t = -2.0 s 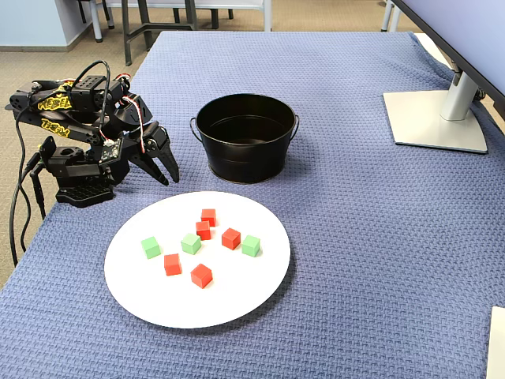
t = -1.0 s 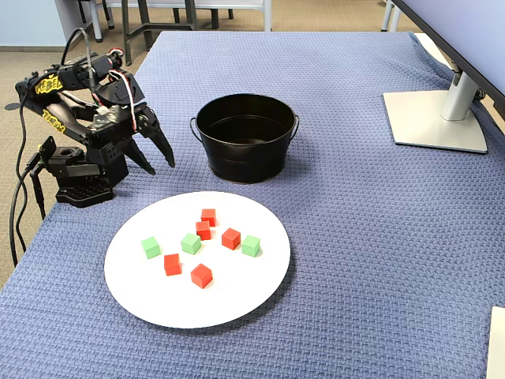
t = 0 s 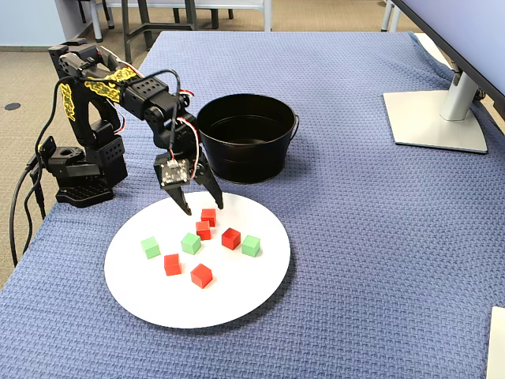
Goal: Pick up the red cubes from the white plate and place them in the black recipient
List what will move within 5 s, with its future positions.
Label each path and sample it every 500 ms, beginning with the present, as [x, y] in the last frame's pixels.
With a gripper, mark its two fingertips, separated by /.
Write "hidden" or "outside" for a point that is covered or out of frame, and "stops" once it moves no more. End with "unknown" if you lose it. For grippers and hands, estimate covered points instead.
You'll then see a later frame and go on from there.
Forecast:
red cube: [208, 217] [208, 217] [208, 204] [214, 150] [245, 138] stops
red cube: [203, 231] [203, 231] [203, 231] [203, 231] [203, 231] [203, 231] [203, 231] [203, 228] [204, 224] [220, 171] [246, 130]
gripper: [194, 217]/[212, 213] [202, 224]/[214, 222] [204, 214]/[206, 214] [215, 140]/[217, 139] [229, 107]/[254, 88] [201, 188]/[217, 185] [194, 218]/[216, 214] [193, 233]/[214, 230] [195, 237]/[198, 237] [208, 173]/[211, 172] [235, 108]/[243, 102]

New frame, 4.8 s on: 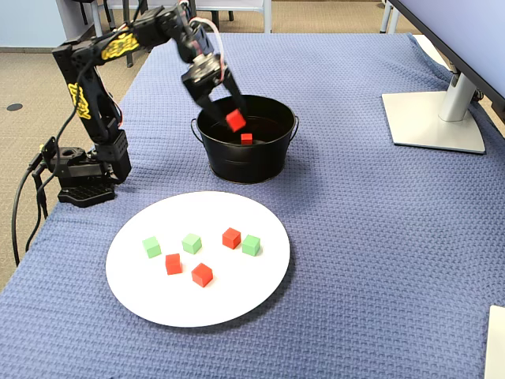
red cube: [235, 120] [261, 144] stops
red cube: [231, 238] [231, 238] [231, 238] [231, 238] [231, 238] [231, 238] [231, 238] [231, 238] [231, 238] [230, 239] [230, 210]
gripper: [235, 125]/[237, 124] [231, 124]/[258, 107] [207, 204]/[228, 200] [212, 231]/[228, 233] [219, 229]/[240, 227] [195, 226]/[212, 212] [201, 238]/[217, 223] [221, 238]/[237, 221] [225, 246]/[239, 232] [227, 251]/[236, 243] [228, 224]/[230, 222]

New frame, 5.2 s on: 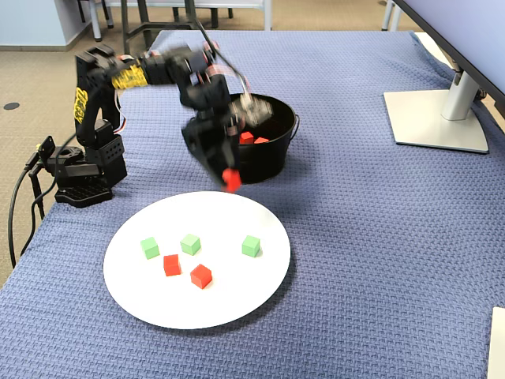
red cube: [230, 180] [238, 102] [237, 140] stops
red cube: [172, 265] [172, 265] [172, 265] [172, 265] [172, 265] [172, 265] [172, 265] [172, 265] [173, 250] [193, 210] [230, 169]
gripper: [228, 189]/[230, 188] [239, 108]/[240, 106] [246, 108]/[260, 89] [206, 190]/[226, 182] [171, 236]/[186, 236] [165, 257]/[192, 256] [166, 261]/[193, 253] [163, 272]/[188, 265] [165, 271]/[168, 271] [205, 190]/[208, 189] [250, 107]/[252, 105]

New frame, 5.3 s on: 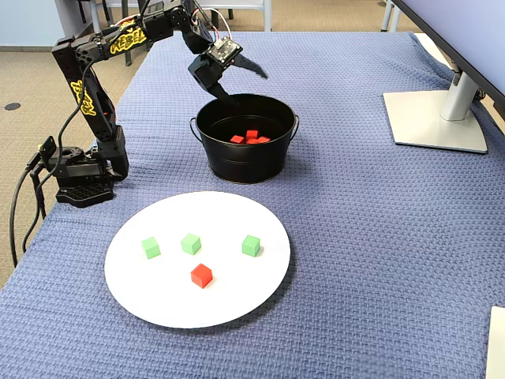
red cube: [201, 276] [201, 276] [201, 276] [201, 276] [201, 276] [200, 276] [200, 276] [209, 230] [225, 176] [239, 154] hidden
gripper: [244, 108]/[266, 87] [209, 201]/[235, 196] [193, 249]/[208, 252] [185, 271]/[205, 280] [189, 280]/[209, 289] [195, 275]/[216, 283] [196, 278]/[203, 281] [200, 266]/[203, 267] [212, 153]/[215, 153] [231, 104]/[233, 103] [232, 97]/[253, 78]

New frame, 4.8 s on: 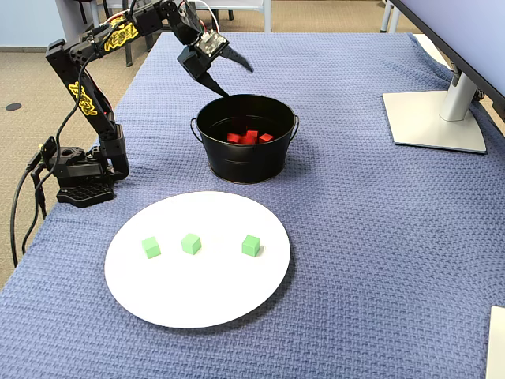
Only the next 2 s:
gripper: [233, 96]/[249, 80] [213, 123]/[228, 116] [187, 177]/[187, 177] [175, 180]/[175, 180] [166, 178]/[166, 178]

